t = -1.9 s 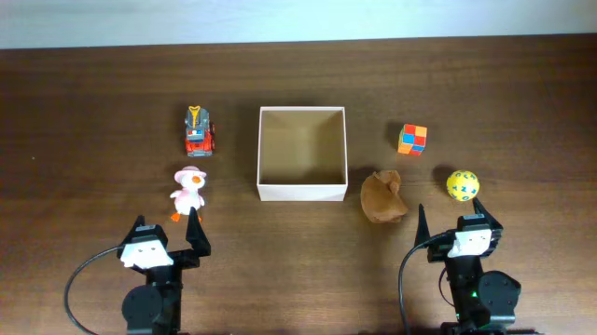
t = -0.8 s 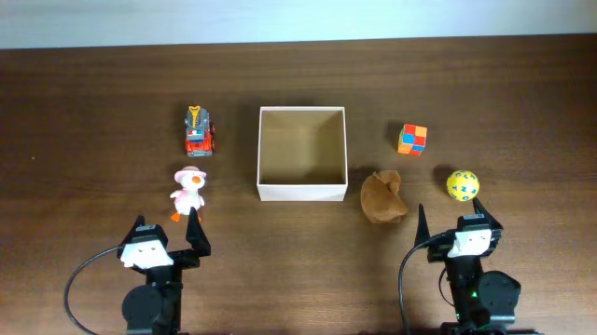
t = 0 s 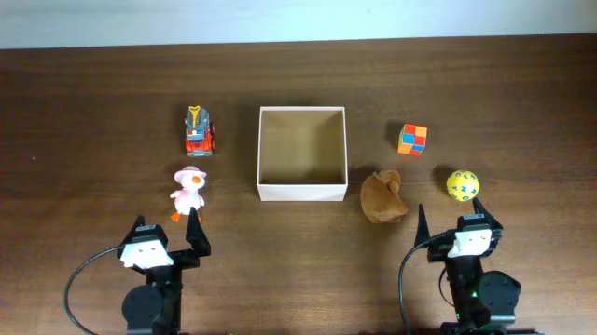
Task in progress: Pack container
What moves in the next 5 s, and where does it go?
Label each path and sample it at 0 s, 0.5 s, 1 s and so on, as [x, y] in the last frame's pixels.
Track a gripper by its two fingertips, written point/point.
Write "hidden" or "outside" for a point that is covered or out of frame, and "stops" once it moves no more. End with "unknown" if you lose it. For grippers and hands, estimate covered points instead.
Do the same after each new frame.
robot's right gripper: [422, 205]/[473, 200] [429, 197]/[483, 191] [438, 113]/[493, 105] [402, 105]/[443, 106] [409, 106]/[453, 109] [396, 126]/[438, 129] [391, 132]/[431, 136] [394, 138]/[433, 143] [396, 140]/[434, 145] [401, 143]/[429, 146] [402, 143]/[424, 146]

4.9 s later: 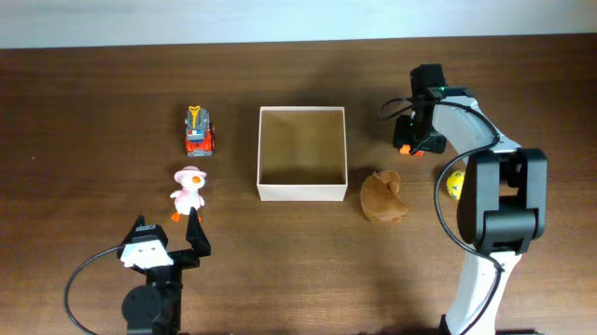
multicolored puzzle cube: [413, 140] [414, 140] [418, 124] [422, 105] hidden hidden hidden hidden [328, 140] stops
robot's right gripper: [401, 143]/[426, 146] [403, 143]/[422, 146] [407, 131]/[427, 134] [397, 104]/[419, 106] [330, 117]/[352, 113] [311, 124]/[332, 119] [310, 133]/[330, 129] [314, 131]/[336, 126] [314, 131]/[338, 126] [307, 140]/[319, 136] [295, 136]/[303, 130]

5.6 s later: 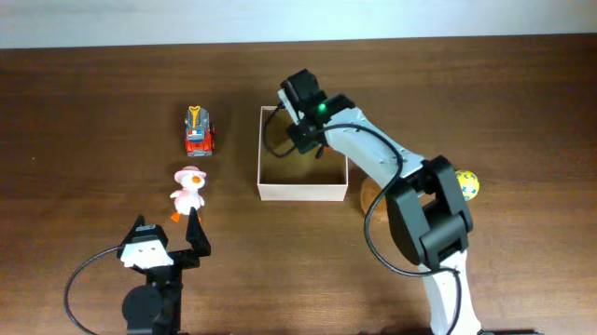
brown plush animal: [383, 196] [383, 196] [383, 196] [383, 196] [383, 196] [383, 196] [383, 196] [383, 196] [384, 196] [389, 193] [388, 170]
robot's right gripper: [306, 134]/[314, 128] [296, 142]/[317, 127] [315, 113]/[345, 103] [392, 115]/[445, 116] [375, 145]/[422, 146] [356, 159]/[397, 156] [351, 155]/[391, 147] [361, 176]/[403, 173] [361, 191]/[402, 192] [372, 197]/[394, 197] [375, 161]/[399, 162]

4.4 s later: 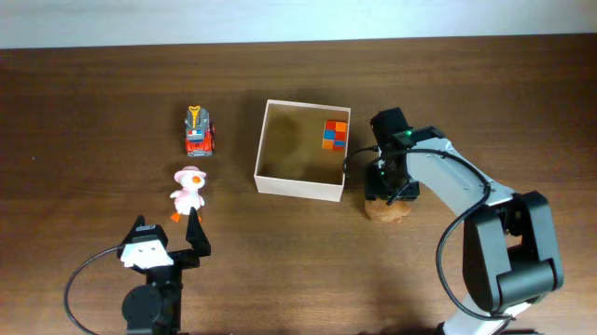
brown plush animal: [388, 196] [394, 173] [353, 153] [323, 140] [321, 146] [320, 151] [316, 155] [294, 155] stops
robot's right gripper: [371, 196]/[394, 197] [375, 168]/[398, 169] [333, 143]/[356, 140] [301, 134]/[324, 131] [302, 141]/[324, 140] [305, 145]/[328, 145] [301, 150]/[338, 150] [297, 146]/[334, 145] [281, 148]/[316, 140] [278, 150]/[305, 137] [275, 157]/[303, 144]

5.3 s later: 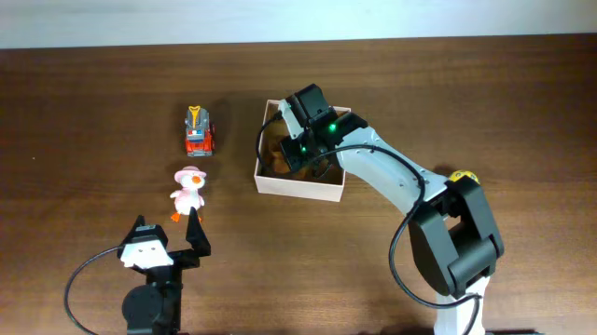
brown plush animal: [292, 156] [291, 155] [293, 155] [295, 155] [298, 155] [298, 156] [296, 157] [298, 155] [305, 156] [315, 162] [317, 163]
robot's right gripper: [285, 154]/[294, 149] [289, 151]/[298, 147] [307, 150]/[311, 148] [289, 144]/[329, 130] [286, 140]/[322, 132] [290, 140]/[314, 136] [299, 142]/[309, 141] [303, 143]/[308, 142] [309, 143]/[315, 142] [318, 147]/[326, 144] [321, 156]/[329, 153]

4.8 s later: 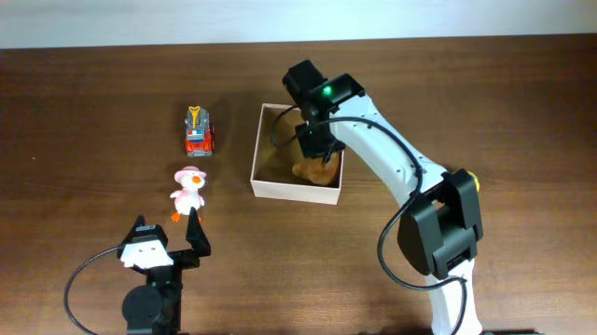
robot's left gripper: [144, 217]/[191, 209] [144, 217]/[191, 209] [144, 217]/[191, 209] [144, 217]/[191, 209] [144, 217]/[191, 209] [144, 216]/[192, 209] [124, 194]/[178, 185] [138, 91]/[188, 85] [165, 104]/[208, 104] [179, 123]/[218, 124] [183, 128]/[220, 129]
robot's right gripper: [319, 149]/[327, 147] [314, 160]/[338, 152] [312, 159]/[338, 150] [309, 127]/[354, 115] [411, 98]/[462, 102] [425, 99]/[476, 105] stops

